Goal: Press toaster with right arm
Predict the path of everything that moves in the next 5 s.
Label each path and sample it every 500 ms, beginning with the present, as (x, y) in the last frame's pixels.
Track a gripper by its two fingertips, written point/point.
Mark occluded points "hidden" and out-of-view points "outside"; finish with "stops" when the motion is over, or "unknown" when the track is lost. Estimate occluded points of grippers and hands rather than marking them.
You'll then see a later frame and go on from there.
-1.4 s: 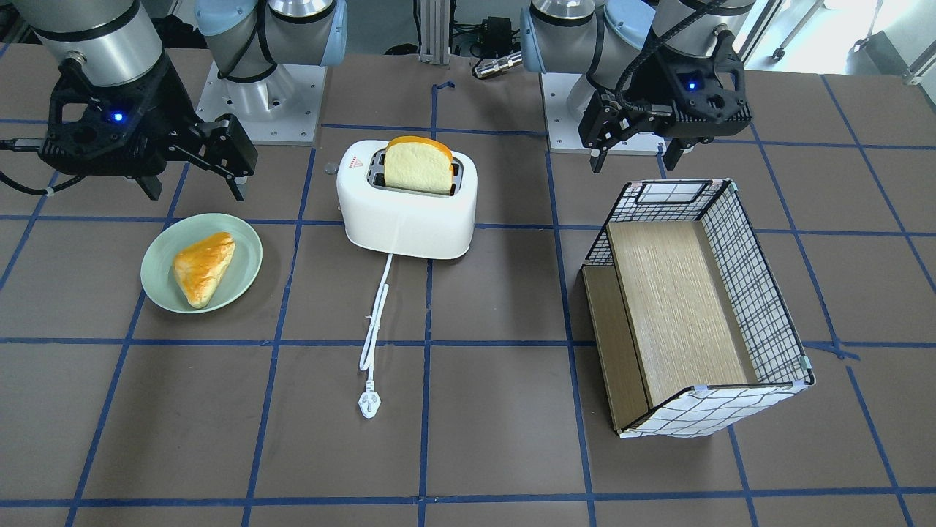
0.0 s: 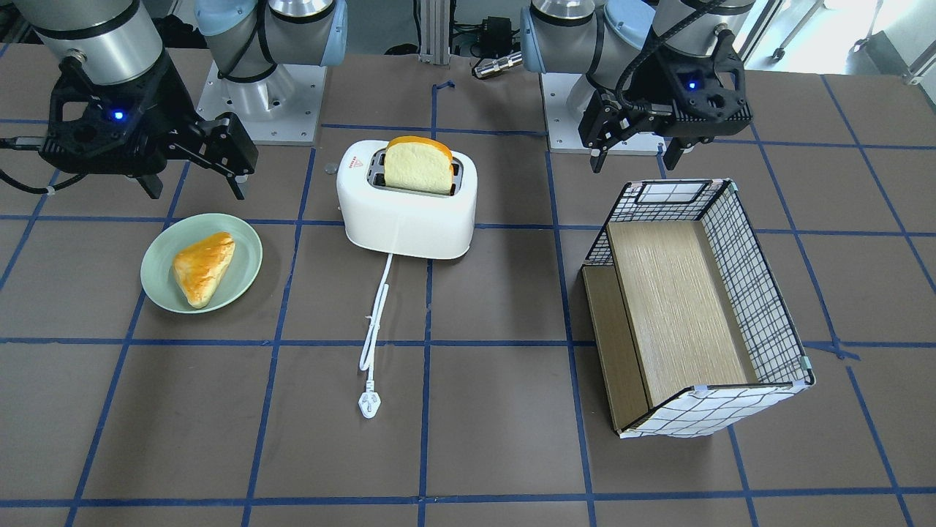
robot's right gripper: (242, 194)/(163, 193) (260, 153)/(189, 148) (277, 129)/(231, 123) (281, 138)/(278, 137) (307, 156)/(307, 156) (321, 169)/(321, 169) (323, 171)/(323, 171) (333, 168)/(332, 168) (335, 159)/(335, 159) (334, 164)/(333, 164) (331, 169)/(331, 169)

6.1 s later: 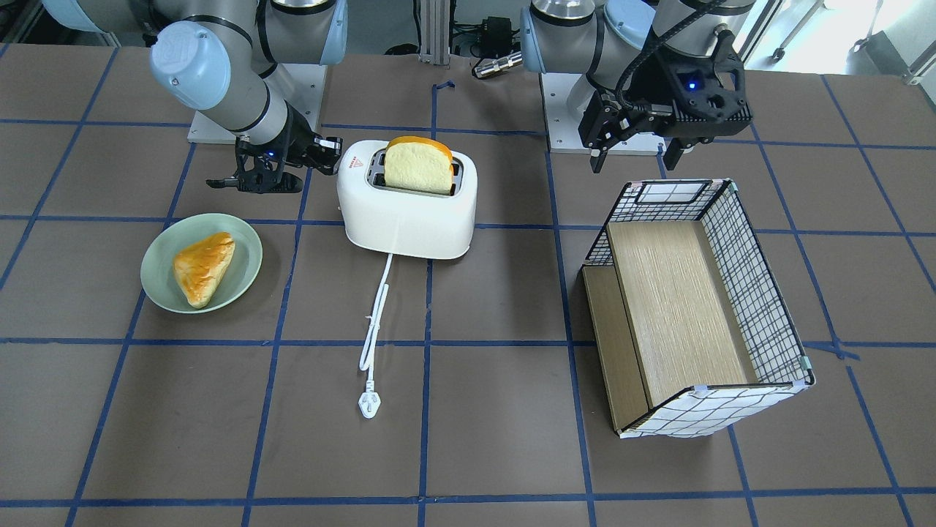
robot's right gripper: (330, 172)/(330, 172) (330, 176)/(330, 176) (333, 180)/(333, 180) (335, 188)/(335, 188) (335, 190)/(335, 190) (328, 188)/(328, 188) (305, 172)/(305, 172) (259, 169)/(253, 168) (242, 191)/(186, 190) (245, 183)/(167, 180) (236, 195)/(155, 192)

